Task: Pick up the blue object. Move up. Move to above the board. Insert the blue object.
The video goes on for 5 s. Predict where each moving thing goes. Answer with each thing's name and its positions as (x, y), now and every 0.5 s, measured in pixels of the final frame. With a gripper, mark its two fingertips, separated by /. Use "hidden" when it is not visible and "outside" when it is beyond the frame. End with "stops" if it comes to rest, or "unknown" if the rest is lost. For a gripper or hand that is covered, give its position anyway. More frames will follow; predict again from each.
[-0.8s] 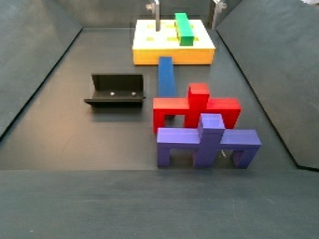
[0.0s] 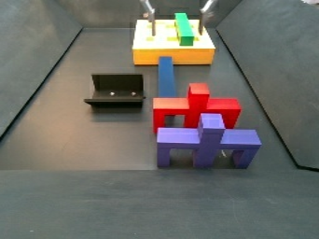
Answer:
blue rectangular bar: (166, 80) (166, 80) (166, 80) (166, 80) (166, 80) (170, 80) (175, 79) (175, 78) (174, 77) (174, 67) (177, 43)
gripper: (155, 32)/(198, 32) (149, 54)/(185, 54) (151, 71)/(184, 72) (156, 75)/(188, 75) (156, 79)/(189, 79) (157, 82)/(190, 82) (167, 81)/(181, 81) (166, 79)/(181, 79) (165, 79)/(180, 79) (165, 69)/(180, 68) (168, 24)/(185, 24)

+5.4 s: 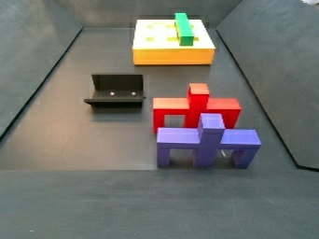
blue rectangular bar: hidden hidden hidden hidden hidden hidden (167, 3) (164, 14) (162, 26) (159, 28) (158, 28)
gripper: outside outside outside outside outside outside outside (157, 12)/(169, 13) (154, 24)/(166, 25) (153, 26)/(165, 26) (151, 26)/(162, 26)

